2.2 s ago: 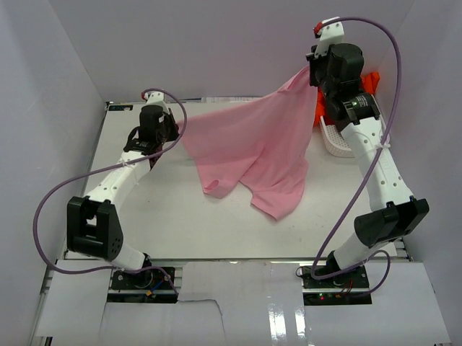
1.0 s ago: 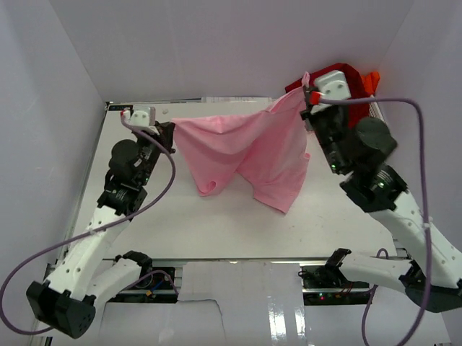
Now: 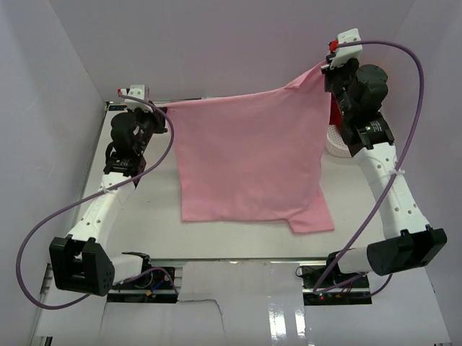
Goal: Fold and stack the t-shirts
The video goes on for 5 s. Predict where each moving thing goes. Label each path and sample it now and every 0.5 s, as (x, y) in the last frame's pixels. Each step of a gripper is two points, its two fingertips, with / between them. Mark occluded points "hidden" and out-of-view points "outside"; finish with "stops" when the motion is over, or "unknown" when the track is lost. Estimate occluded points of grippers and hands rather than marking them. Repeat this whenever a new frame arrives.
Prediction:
pink t-shirt: (253, 154) (253, 132) (269, 127) (270, 159) (273, 189) (267, 192) (256, 182) (252, 182) (249, 183) (249, 178) (246, 172)
robot's left gripper: (164, 108)/(164, 108) (159, 104)/(159, 104) (153, 112)/(153, 112) (142, 139)/(142, 139) (143, 152)/(143, 152) (151, 154)/(151, 154) (156, 153)/(156, 153) (164, 144)/(164, 144) (175, 136)/(175, 136) (184, 124)/(184, 124) (187, 124)/(187, 124)
robot's right gripper: (329, 60)/(329, 60) (327, 80)/(327, 80) (361, 69)/(361, 69) (403, 113)/(403, 113) (412, 139)/(412, 139) (345, 116)/(345, 116) (339, 116)/(340, 116) (319, 114)/(319, 114) (300, 118)/(300, 117) (283, 108)/(283, 108) (279, 104)/(279, 104)

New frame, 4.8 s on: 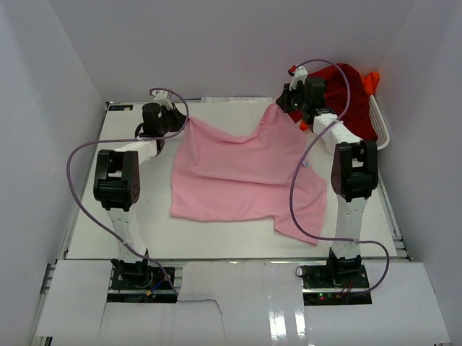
pink t-shirt: (249, 174) (243, 169) (239, 167) (239, 167) (239, 167) (239, 167) (239, 167) (238, 168) (233, 171) stops
robot's left gripper: (187, 118)/(187, 118) (177, 122)/(177, 122) (171, 120)/(171, 120) (169, 118)/(173, 116) (156, 104)/(171, 99) (197, 134)/(197, 134) (198, 157)/(198, 157) (194, 166)/(194, 166) (186, 170)/(186, 170) (183, 171)/(183, 171) (179, 141)/(186, 139)
robot's right gripper: (278, 101)/(278, 101) (279, 101)/(279, 101) (279, 98)/(279, 98) (265, 103)/(282, 100) (269, 100)/(287, 95) (275, 134)/(275, 134) (284, 162)/(284, 162) (283, 174)/(283, 174) (276, 180)/(276, 180) (278, 182)/(281, 182) (271, 151)/(278, 150)

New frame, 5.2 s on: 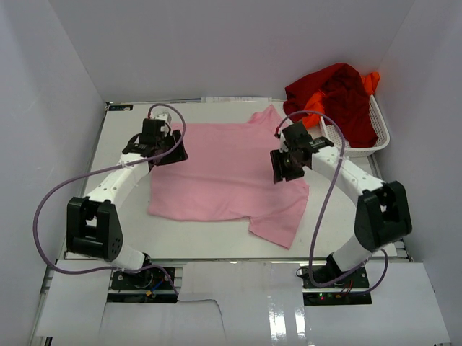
robot's left gripper: (172, 159)/(186, 155) (166, 189)/(184, 179) (165, 203)/(181, 189) (146, 200)/(161, 183) (145, 207)/(158, 189) (147, 212)/(160, 193) (151, 224)/(162, 205) (154, 218)/(157, 210) (155, 211)/(155, 211) (157, 206)/(157, 206) (158, 205)/(158, 205)
robot's right gripper: (274, 181)/(285, 179) (282, 223)/(296, 221) (286, 242)/(301, 242) (281, 246)/(294, 247) (284, 246)/(284, 246) (284, 234)/(284, 234) (288, 235)/(288, 235) (288, 233)/(288, 233) (288, 233)/(288, 233) (284, 222)/(284, 222) (287, 215)/(287, 215)

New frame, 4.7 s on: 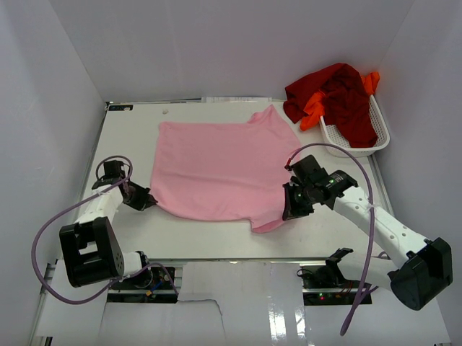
pink t-shirt: (230, 170) (230, 169) (230, 165) (230, 161) (229, 159) (229, 157) stops
robot's left gripper: (156, 202)/(156, 202) (157, 202)/(157, 202) (155, 191)/(155, 191) (154, 186)/(154, 186) (153, 176)/(153, 176) (157, 174)/(157, 174) (158, 165)/(158, 165) (159, 163)/(159, 163) (157, 165)/(163, 152) (150, 160)/(159, 149) (145, 172)/(156, 163)
robot's right gripper: (284, 218)/(284, 218) (288, 210)/(288, 210) (287, 198)/(287, 198) (289, 189)/(289, 189) (289, 178)/(289, 178) (288, 167)/(288, 167) (288, 157)/(288, 157) (287, 157)/(287, 157) (282, 150)/(290, 151) (281, 168)/(293, 169) (287, 178)/(301, 180)

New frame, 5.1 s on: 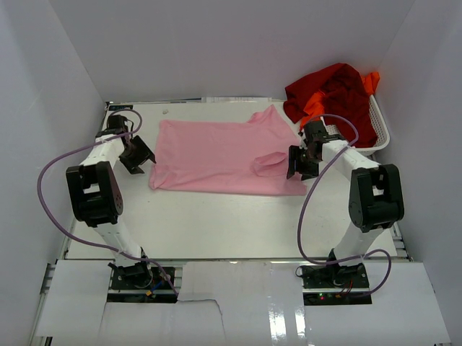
robot's left gripper: (144, 171)/(155, 162) (143, 165)/(154, 156) (151, 165)/(159, 159) (155, 166)/(162, 161) (161, 166)/(161, 166) (157, 150)/(157, 150) (156, 161)/(162, 156) (156, 169)/(164, 163) (156, 170)/(164, 164) (158, 168)/(166, 163) (161, 167)/(163, 166)
robot's right gripper: (288, 177)/(301, 179) (293, 179)/(293, 179) (294, 179)/(294, 179) (295, 180)/(295, 180) stops

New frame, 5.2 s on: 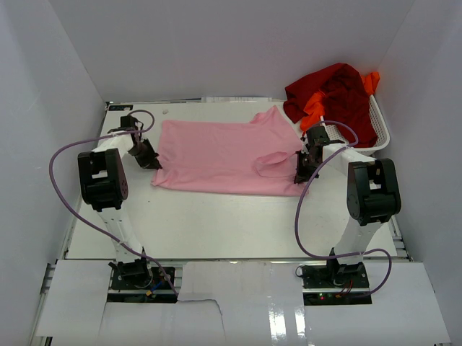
robot's left gripper: (161, 167)/(161, 167) (157, 161)/(157, 161) (156, 163)/(159, 162) (143, 166)/(152, 161) (148, 166)/(157, 159) (168, 178)/(176, 171) (165, 181)/(174, 174) (158, 187)/(167, 179) (156, 187)/(165, 179) (166, 166)/(175, 159) (228, 182)/(238, 180)
robot's right gripper: (296, 182)/(296, 182) (296, 182)/(296, 182) (296, 182)/(296, 182) (296, 182)/(296, 182) (297, 181)/(297, 181) (298, 176)/(298, 176) (298, 176)/(299, 176) (294, 170)/(302, 171) (290, 157)/(300, 158) (261, 159)/(269, 159) (255, 158)/(258, 159)

